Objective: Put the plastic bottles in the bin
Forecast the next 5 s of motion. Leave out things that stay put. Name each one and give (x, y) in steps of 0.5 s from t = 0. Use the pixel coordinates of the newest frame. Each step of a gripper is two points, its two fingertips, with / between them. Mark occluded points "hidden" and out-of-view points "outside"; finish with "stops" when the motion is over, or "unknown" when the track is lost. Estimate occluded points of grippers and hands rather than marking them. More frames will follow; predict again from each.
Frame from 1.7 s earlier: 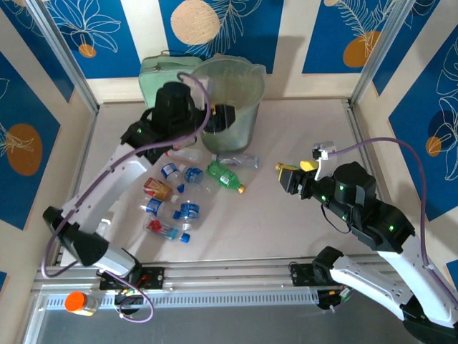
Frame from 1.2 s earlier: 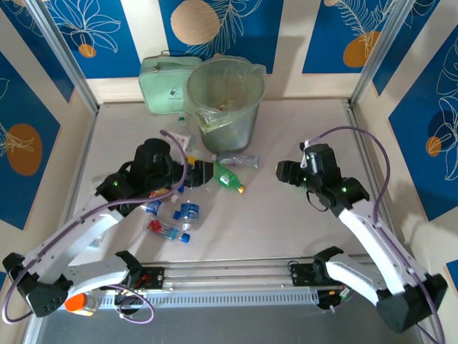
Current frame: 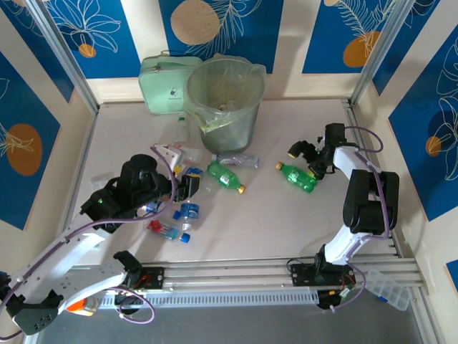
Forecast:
green bottle with yellow cap: (297, 177) (292, 178) (293, 178) (295, 178) (291, 146) (265, 98) (240, 72) (228, 89) (217, 96) (211, 100) (211, 100)
robot's left gripper: (181, 168)/(198, 176) (181, 168)/(198, 176) (180, 167)/(197, 176) (179, 167)/(196, 175) (177, 165)/(194, 173) (164, 161)/(183, 169) (166, 164)/(185, 172) (166, 164)/(185, 172) (165, 163)/(185, 171) (166, 163)/(186, 171) (169, 183)/(187, 188)
robot's right gripper: (292, 156)/(308, 171) (285, 167)/(303, 179) (286, 175)/(301, 182) (291, 172)/(302, 178) (283, 143)/(295, 148) (255, 93)/(268, 93) (230, 64)/(243, 65) (221, 91)/(233, 91) (217, 94)/(234, 94) (228, 75)/(248, 74) (251, 144)/(267, 142)

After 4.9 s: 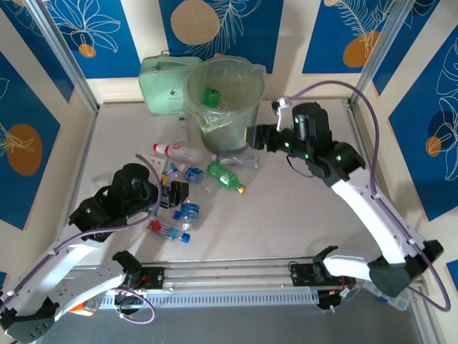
clear bottle with blue label and white cap: (190, 206) (190, 206) (190, 206) (190, 207) (192, 205) (191, 195) (191, 184) (198, 154) (210, 110) (223, 67) (226, 82)
robot's left gripper: (168, 177)/(186, 183) (174, 198)/(192, 200) (179, 202)/(197, 203) (182, 203)/(199, 205) (186, 205)/(203, 206) (188, 204)/(203, 205) (186, 189)/(201, 189) (191, 151)/(205, 157) (209, 82)/(226, 89) (216, 61)/(231, 64) (227, 84)/(241, 85)
robot's right gripper: (248, 131)/(265, 128) (263, 175)/(278, 174) (273, 181)/(288, 180) (275, 183)/(291, 182) (278, 184)/(293, 184) (280, 183)/(295, 184) (280, 183)/(295, 184) (280, 182)/(295, 182) (283, 178)/(298, 179) (285, 177)/(301, 178) (281, 176)/(297, 178)

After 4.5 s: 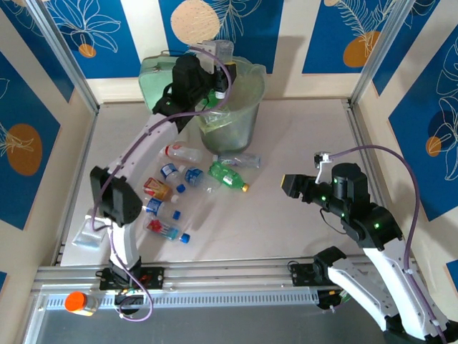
clear bottle with blue label and white cap: (223, 67) (226, 82) (227, 97) (216, 106) (213, 108) stops
clear bottle with red and blue label: (165, 229) (165, 229) (165, 229) (165, 229) (165, 229) (165, 229) (165, 229) (164, 230) (163, 232) (168, 220) (182, 191)
robot's left gripper: (216, 61)/(232, 64) (227, 85)/(241, 86) (224, 89)/(242, 89) (212, 61)/(233, 62) (174, 113)/(192, 109) (146, 193)/(163, 180) (142, 233)/(156, 216) (152, 237)/(164, 219) (154, 237)/(165, 223) (155, 229)/(163, 218) (176, 182)/(184, 178)
robot's right gripper: (285, 177)/(301, 178) (281, 176)/(297, 178) (281, 176)/(297, 178) (286, 175)/(301, 176) (273, 188)/(286, 188) (242, 195)/(255, 191) (238, 207)/(252, 204) (238, 206)/(252, 203) (238, 206)/(252, 204) (241, 205)/(254, 202) (244, 196)/(258, 193)

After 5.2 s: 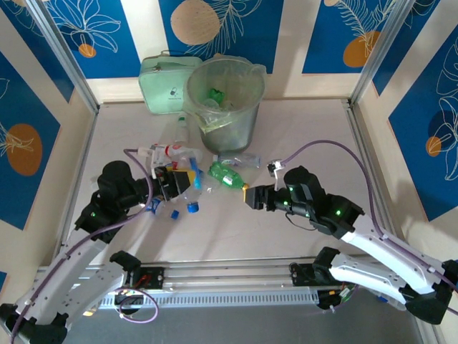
clear bottle with red and blue label: (188, 179) (191, 174) (201, 167) (201, 165) (206, 157) (229, 123) (245, 96) (237, 90) (233, 92) (230, 100) (228, 107)
robot's left gripper: (188, 170)/(194, 173) (200, 168)/(206, 178) (212, 164)/(219, 173) (211, 158)/(219, 168) (209, 157)/(220, 170) (193, 149)/(211, 169) (175, 156)/(196, 172) (157, 154)/(180, 166) (151, 155)/(175, 165) (145, 153)/(174, 163) (134, 155)/(165, 156)
robot's right gripper: (246, 191)/(260, 188) (239, 166)/(255, 159) (205, 157)/(220, 150) (204, 154)/(216, 151) (206, 153)/(216, 151) (219, 139)/(228, 139) (257, 68)/(265, 71) (234, 63)/(245, 66) (226, 91)/(239, 92) (218, 89)/(238, 91) (234, 64)/(257, 63)

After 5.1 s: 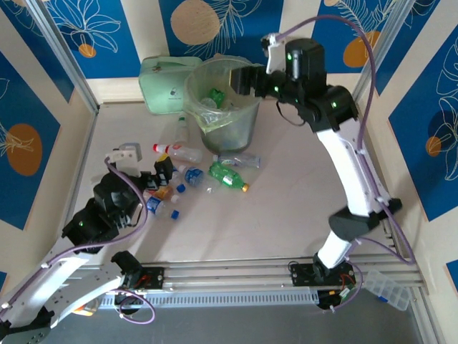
clear bottle with blue label and blue cap: (156, 206) (156, 206) (156, 206) (156, 208) (155, 208) (153, 206) (171, 189) (206, 192) (221, 194) (227, 194) (232, 192)
robot's left gripper: (135, 155)/(166, 155) (134, 187)/(161, 174) (144, 214)/(161, 196) (148, 216)/(160, 199) (148, 219)/(158, 205) (148, 212)/(156, 200) (162, 191)/(172, 185) (211, 185)/(218, 193) (226, 193)/(231, 204) (233, 192)/(236, 203) (235, 193)/(238, 204)
robot's right gripper: (234, 75)/(258, 72) (250, 163)/(270, 159) (263, 180)/(282, 177) (264, 182)/(283, 178) (262, 184)/(281, 180) (265, 183)/(284, 178) (265, 183)/(284, 179) (255, 182)/(271, 178) (235, 183)/(247, 174) (224, 192)/(231, 176) (221, 192)/(226, 182)

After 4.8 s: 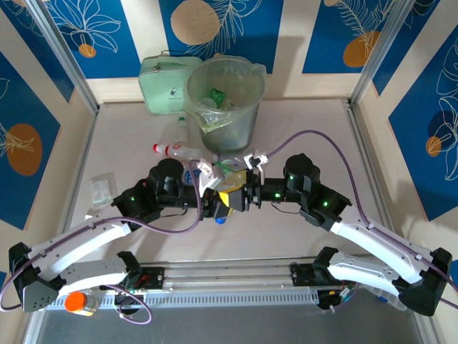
clear bottle with blue label and blue cap: (230, 194) (235, 188) (243, 139) (243, 86) (239, 85) (241, 90) (243, 95) stops
robot's left gripper: (234, 193)/(237, 204) (230, 187)/(238, 209) (176, 158)/(199, 178) (161, 157)/(189, 173) (158, 157)/(186, 172) (157, 157)/(185, 170) (151, 156)/(180, 165) (152, 165)/(180, 168) (139, 188)/(164, 175) (139, 199)/(156, 180) (148, 197)/(160, 178)
robot's right gripper: (220, 193)/(226, 181) (222, 191)/(227, 181) (242, 132)/(252, 128) (231, 58)/(245, 57) (227, 83)/(243, 81) (216, 86)/(240, 82) (226, 58)/(253, 51) (254, 150)/(277, 145) (276, 183)/(296, 180) (275, 189)/(294, 189) (277, 190)/(295, 191)

